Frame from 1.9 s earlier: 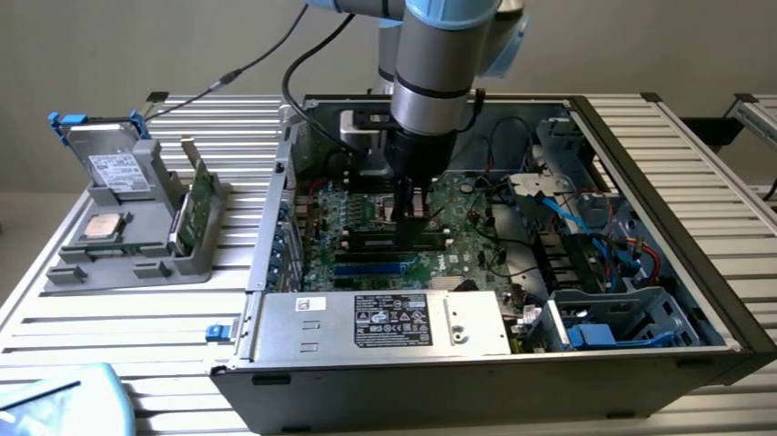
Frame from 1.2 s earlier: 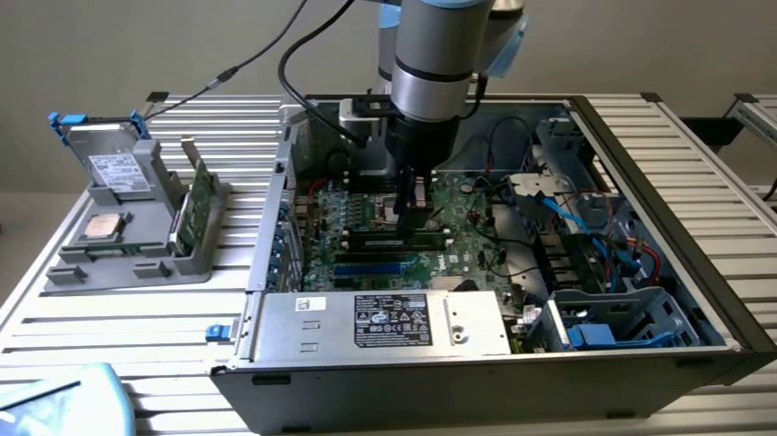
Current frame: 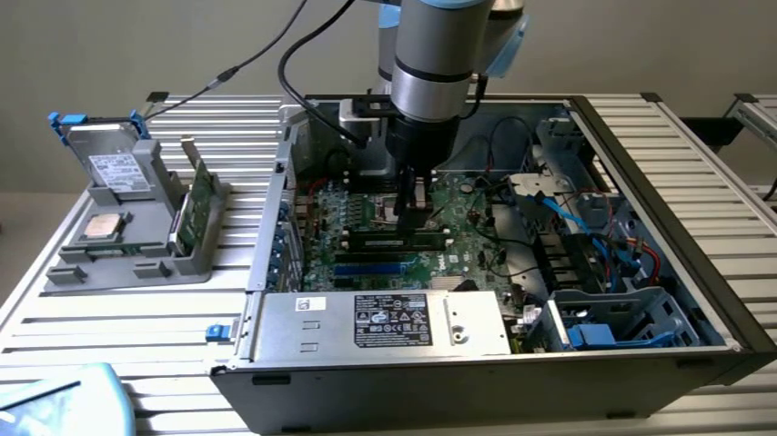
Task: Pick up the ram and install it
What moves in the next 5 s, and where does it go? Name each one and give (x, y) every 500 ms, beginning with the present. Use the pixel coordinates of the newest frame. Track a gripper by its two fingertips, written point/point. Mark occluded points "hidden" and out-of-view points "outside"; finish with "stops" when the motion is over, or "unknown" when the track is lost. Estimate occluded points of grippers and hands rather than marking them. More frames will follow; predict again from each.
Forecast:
gripper: (402, 212)/(405, 231) (402, 219)/(404, 225) (403, 222)/(403, 222) (403, 222)/(403, 222) (403, 222)/(403, 222) (403, 222)/(403, 222) (414, 221)/(414, 222) (422, 221)/(422, 222) stops

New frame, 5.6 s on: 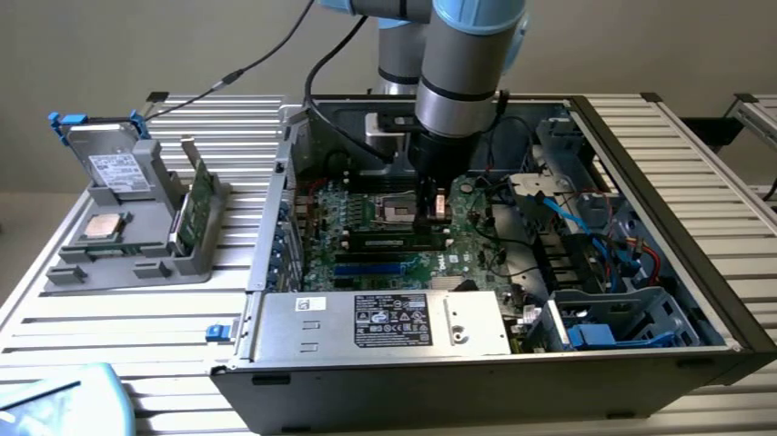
gripper: (420, 228)/(420, 228) (420, 230)/(420, 230) (420, 230)/(420, 230) (417, 227)/(417, 227) (403, 227)/(403, 227) (397, 227)/(397, 228) (396, 230)/(397, 231) (396, 232)/(396, 233) (398, 227)/(398, 227) stops

